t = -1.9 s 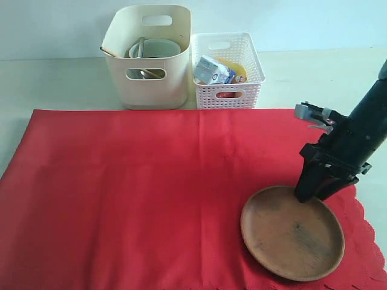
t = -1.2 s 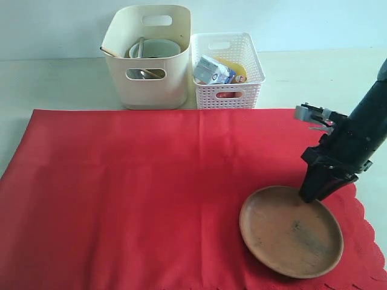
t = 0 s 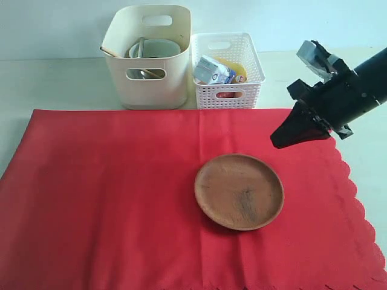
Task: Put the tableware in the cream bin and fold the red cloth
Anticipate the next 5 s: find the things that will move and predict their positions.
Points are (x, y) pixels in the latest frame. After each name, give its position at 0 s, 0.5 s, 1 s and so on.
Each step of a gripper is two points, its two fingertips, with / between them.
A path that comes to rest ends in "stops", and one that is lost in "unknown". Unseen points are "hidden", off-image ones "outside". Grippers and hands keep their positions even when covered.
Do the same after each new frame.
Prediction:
brown wooden plate: (239, 192) (239, 192) (239, 192) (239, 192) (227, 191) (223, 154) (208, 67) hidden (167, 6) (163, 18) (158, 38)
red scalloped cloth: (184, 203) (184, 203) (184, 203) (184, 203) (178, 203) stops
robot's right gripper: (274, 143)/(274, 143) (274, 152)/(292, 159) (265, 165)/(284, 175) (263, 174)/(281, 185) (250, 184)/(265, 191) (261, 164)/(265, 166) (248, 68)/(252, 71) outside outside (192, 26)/(196, 28) (185, 25)/(200, 31)

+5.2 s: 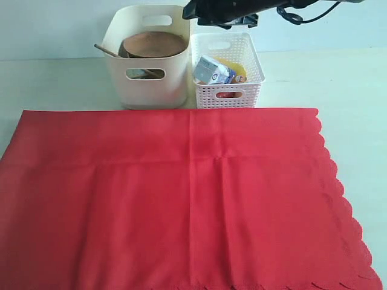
robot's left gripper: outside outside outside outside outside outside outside outside/(2, 144) outside/(4, 141) outside/(2, 147) outside/(8, 181)
robot's right gripper: (185, 13)/(200, 19) outside (229, 4)/(245, 3) outside outside outside outside (359, 135)/(359, 135) (339, 167)/(339, 167) (317, 198)/(317, 198) (310, 203)/(311, 203)

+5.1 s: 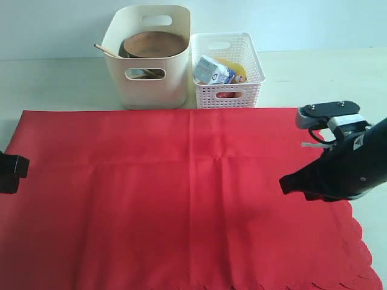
red scalloped cloth: (176, 203) (176, 203) (176, 203) (176, 203) (176, 203) (176, 203) (176, 203) (176, 203) (175, 202) (179, 203) (198, 205)
robot's left gripper: outside/(16, 182) outside/(3, 176) outside outside outside outside/(9, 198) outside/(15, 201) outside/(1, 205) outside (41, 175)/(42, 175) (112, 140)/(113, 140)
robot's right gripper: (307, 195)/(307, 195) (305, 202)/(305, 202) (305, 207)/(305, 207) (305, 207)/(305, 207) (304, 207)/(304, 207) (304, 207)/(304, 207) (304, 207)/(304, 207) (302, 207)/(302, 207) (300, 206)/(301, 206) (298, 210)/(298, 210) (298, 210)/(298, 210)

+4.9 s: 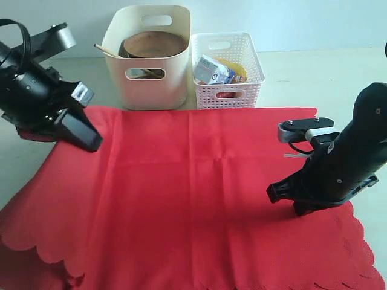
red scalloped cloth: (190, 205) (231, 204) (257, 202) (267, 201) (270, 204) (271, 205) (270, 205) (270, 204) (270, 203) (270, 202) (270, 199)
robot's left gripper: (95, 147)/(96, 147) (193, 132)/(195, 132) (268, 149)/(270, 148) (286, 138)/(288, 138) (278, 143)/(317, 133) (217, 133)/(255, 135) (221, 161)/(257, 157) (291, 131)/(322, 105) (292, 122)/(320, 93) (277, 134)/(306, 111) (300, 96)/(317, 66)
robot's right gripper: (298, 210)/(298, 210) (298, 210)/(298, 210) (297, 209)/(298, 209) (351, 161)/(351, 161) (377, 158)/(377, 158) (378, 151)/(378, 151) outside outside outside outside outside

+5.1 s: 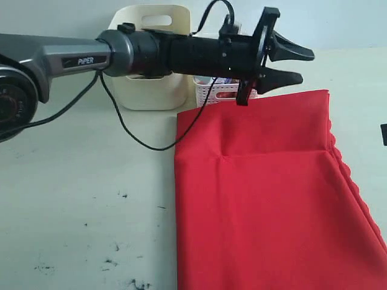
red scalloped cloth: (270, 199) (270, 199) (270, 199) (270, 199) (270, 199) (270, 199) (294, 199) (324, 199) (354, 199) (357, 174) (339, 128)
robot's left gripper: (300, 81)/(312, 56) (268, 85)/(269, 85) (192, 78)/(193, 78) (138, 102)/(138, 102) (76, 89)/(77, 89) outside outside outside stops
robot's right gripper: outside (383, 140)/(384, 140) (315, 174)/(315, 174) (285, 172)/(286, 172) (264, 174)/(265, 174) (261, 178)/(261, 178) (285, 184)/(285, 184) (332, 194)/(333, 193) outside outside (349, 124)/(349, 124)

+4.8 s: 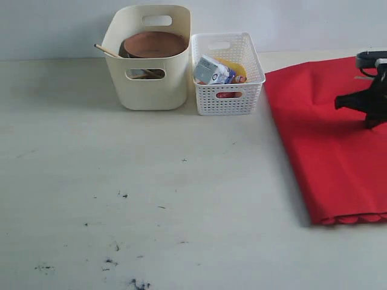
red scalloped cloth: (345, 142) (331, 116) (324, 110) (323, 106) (321, 101) stops
robot's right gripper: (362, 136)/(362, 136) (327, 105)/(327, 105) (321, 88)/(321, 88) (309, 100)/(309, 100) (317, 62)/(317, 62) outside outside outside outside outside outside

